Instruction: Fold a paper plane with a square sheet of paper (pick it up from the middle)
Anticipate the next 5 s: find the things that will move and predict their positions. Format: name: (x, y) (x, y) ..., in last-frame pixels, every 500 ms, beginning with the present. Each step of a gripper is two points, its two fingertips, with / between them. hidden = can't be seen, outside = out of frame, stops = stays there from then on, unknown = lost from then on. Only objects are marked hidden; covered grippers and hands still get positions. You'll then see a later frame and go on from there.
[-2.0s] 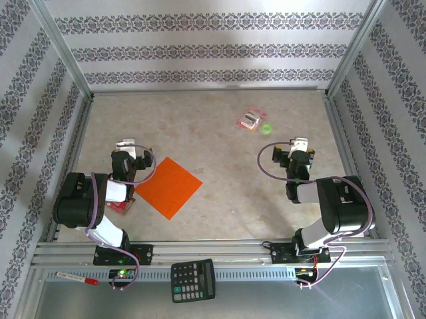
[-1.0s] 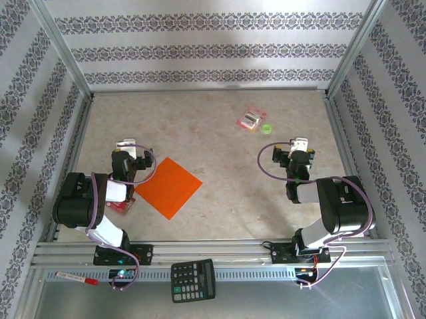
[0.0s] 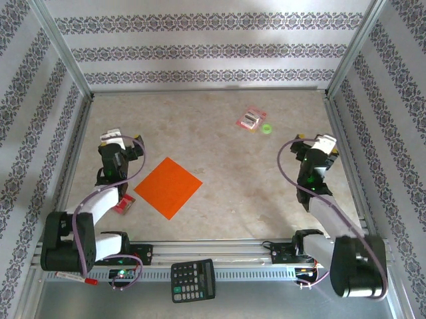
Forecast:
orange square paper sheet: (168, 187) (168, 187) (169, 187) (172, 184) (182, 179) (193, 174) (200, 171) (200, 171) (200, 171) (200, 171) (204, 175)
robot's left gripper: (112, 142)/(135, 137) (159, 154)/(181, 153) (158, 179)/(180, 183) (164, 180)/(184, 185) (194, 168)/(215, 170) (193, 158)/(213, 168) (195, 164)/(211, 178) (191, 164)/(207, 178) (191, 165)/(205, 177) (192, 167)/(204, 176) (207, 175)/(210, 176)
robot's right gripper: (304, 136)/(327, 147) (258, 145)/(281, 147) (251, 150)/(274, 150) (251, 150)/(273, 150) (253, 150)/(275, 152) (258, 151)/(279, 153) (259, 153)/(281, 156) stops

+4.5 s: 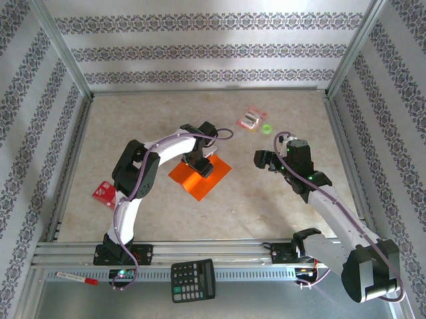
orange square paper sheet: (200, 171) (204, 175) (208, 179) (212, 183) (212, 183) (210, 183) (207, 184) (204, 184) (208, 186) (212, 187) (212, 187)
robot's left gripper: (192, 167)/(204, 176) (208, 175)/(211, 176) (212, 177)/(215, 175) (207, 184)/(210, 181) (206, 185)/(210, 182) (202, 185)/(212, 180) (193, 186)/(207, 182) (192, 187)/(203, 185) (199, 187)/(205, 186) (204, 189)/(208, 188) (203, 189)/(208, 188)
robot's right gripper: (258, 154)/(280, 157) (258, 154)/(279, 157) (239, 163)/(258, 164) (224, 176)/(234, 179) (217, 179)/(223, 181) (216, 178)/(221, 180) (213, 179)/(217, 180) (211, 178)/(215, 180) (213, 173)/(218, 175) (225, 172)/(233, 174) (224, 175)/(232, 177)

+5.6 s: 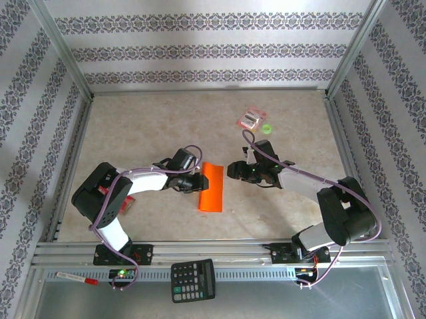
robot's left gripper: (202, 188)/(208, 187) (202, 189)/(208, 188) (202, 189)/(208, 188) (202, 189)/(208, 188) (202, 189)/(208, 188) (202, 189)/(208, 188) (202, 189)/(208, 188) (197, 187)/(208, 186) (205, 179)/(208, 179) (204, 185)/(206, 185) (204, 181)/(208, 180)
robot's right gripper: (228, 173)/(237, 175) (228, 173)/(237, 175) (228, 173)/(237, 175) (228, 173)/(237, 175) (221, 181)/(223, 181) (217, 181)/(217, 181) stops

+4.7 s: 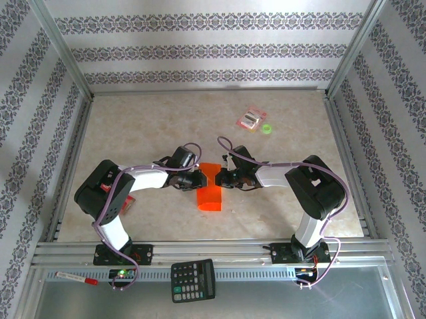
robot's left gripper: (203, 185)/(206, 185) (203, 175)/(207, 174) (201, 174)/(205, 172) (202, 168)/(206, 166) (199, 167)/(204, 166) (198, 179)/(202, 177) (201, 179)/(205, 178) (199, 193)/(203, 192) (201, 197)/(206, 195) (202, 200)/(207, 198) (200, 205)/(205, 203)

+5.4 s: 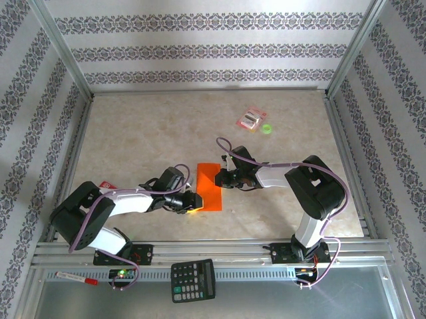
robot's left gripper: (199, 208)/(203, 207) (200, 202)/(204, 200) (198, 199)/(202, 197) (201, 187)/(204, 186) (198, 189)/(200, 188) (198, 194)/(201, 192) (198, 194)/(200, 193) (200, 197)/(202, 196) (201, 198)/(201, 198) (200, 201)/(200, 201) (200, 201)/(200, 201)
robot's right gripper: (216, 183)/(216, 183) (216, 183)/(216, 183) (216, 183)/(216, 183) (216, 183)/(216, 183) (216, 183)/(216, 183) (216, 183)/(216, 183) (216, 183)/(216, 183) (216, 183)/(216, 183) (218, 185)/(219, 185) (209, 180)/(210, 181) (198, 187)/(198, 187)

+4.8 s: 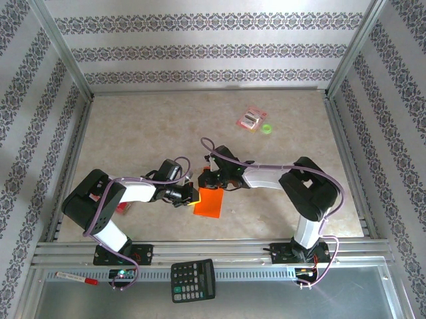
robot's left gripper: (200, 201)/(200, 201) (200, 202)/(200, 202) (199, 203)/(199, 203) (199, 203)/(199, 203) (199, 203)/(199, 203) (199, 203)/(199, 203) (199, 202)/(200, 202) (197, 203)/(199, 203) (195, 190)/(195, 190) (200, 190)/(200, 190) (198, 194)/(198, 194)
robot's right gripper: (199, 184)/(199, 184) (198, 186)/(198, 186) (198, 184)/(198, 184) (201, 173)/(201, 173) (201, 171)/(201, 171) (213, 151)/(213, 151) (202, 170)/(202, 170) (201, 177)/(201, 177) stops

